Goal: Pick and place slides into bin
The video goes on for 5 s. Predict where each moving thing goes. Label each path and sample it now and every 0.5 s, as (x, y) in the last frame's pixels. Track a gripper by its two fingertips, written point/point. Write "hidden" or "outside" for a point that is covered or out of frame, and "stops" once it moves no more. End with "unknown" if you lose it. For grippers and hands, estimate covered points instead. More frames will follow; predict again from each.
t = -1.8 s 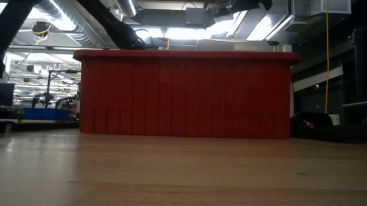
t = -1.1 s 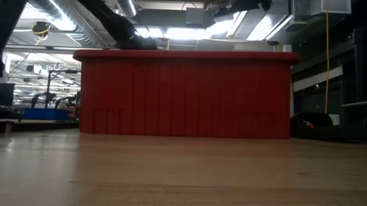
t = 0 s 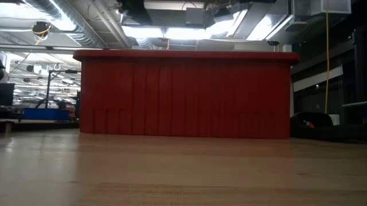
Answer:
robot's left gripper: (151, 22)/(151, 22) (158, 8)/(158, 8) (160, 1)/(160, 1) (160, 1)/(160, 1) (160, 2)/(160, 1) (160, 2)/(160, 1) (160, 2)/(160, 2) (159, 2)/(159, 2) (159, 2)/(159, 2) (157, 6)/(157, 6) (156, 7)/(156, 6)
robot's right gripper: outside (244, 6)/(244, 6) (279, 4)/(279, 4) (315, 37)/(315, 37) (320, 77)/(320, 77) (318, 86)/(318, 83) (318, 86)/(318, 83) (311, 87)/(313, 85) (332, 88)/(329, 89) (336, 105)/(333, 104) (343, 117)/(340, 114)

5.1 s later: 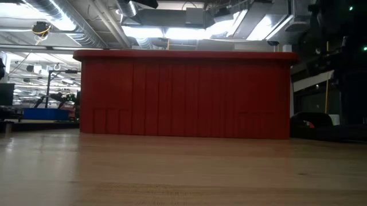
black slide sandal: (331, 128) (331, 128) (331, 127) (331, 127) (330, 123) (325, 111) (281, 75) (228, 33) (202, 10) (191, 6) (180, 2)
robot's left gripper: (156, 7)/(156, 7) (155, 8)/(155, 8) (155, 8)/(155, 8) (155, 8)/(155, 8) (155, 7)/(155, 7) (155, 7)/(155, 7) (155, 7)/(155, 7) outside outside outside outside
robot's right gripper: (343, 120)/(341, 116) (343, 133)/(341, 127) (342, 138)/(342, 134) (341, 132)/(341, 131) (338, 114)/(338, 114) outside outside outside outside outside outside

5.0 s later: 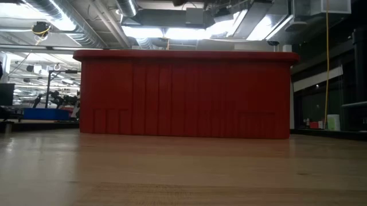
black slide sandal: (180, 2) (194, 17) (183, 40) (179, 68) hidden hidden hidden hidden hidden hidden hidden
robot's right gripper: outside outside (191, 16)/(191, 16) (179, 41)/(179, 41) (182, 59)/(182, 59) (177, 71)/(177, 71) (174, 81)/(174, 81) (170, 83)/(170, 83) (171, 84)/(171, 84) (170, 84)/(171, 84) (162, 80)/(164, 80)

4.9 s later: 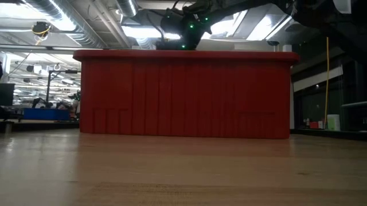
robot's left gripper: outside outside outside outside outside (94, 1)/(94, 1) (97, 25)/(97, 25) (100, 37)/(100, 37) (100, 40)/(100, 40) stops
robot's right gripper: (164, 82)/(166, 81) (162, 78)/(164, 78) (174, 42)/(175, 42) (188, 9)/(188, 9) (183, 29)/(183, 29) outside outside outside outside outside outside

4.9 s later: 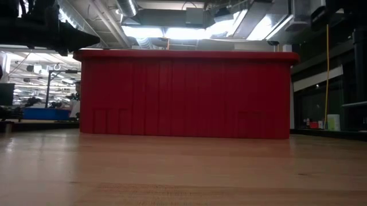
robot's right gripper: outside outside/(304, 1) (305, 25)/(303, 27) (304, 34)/(302, 36) stops

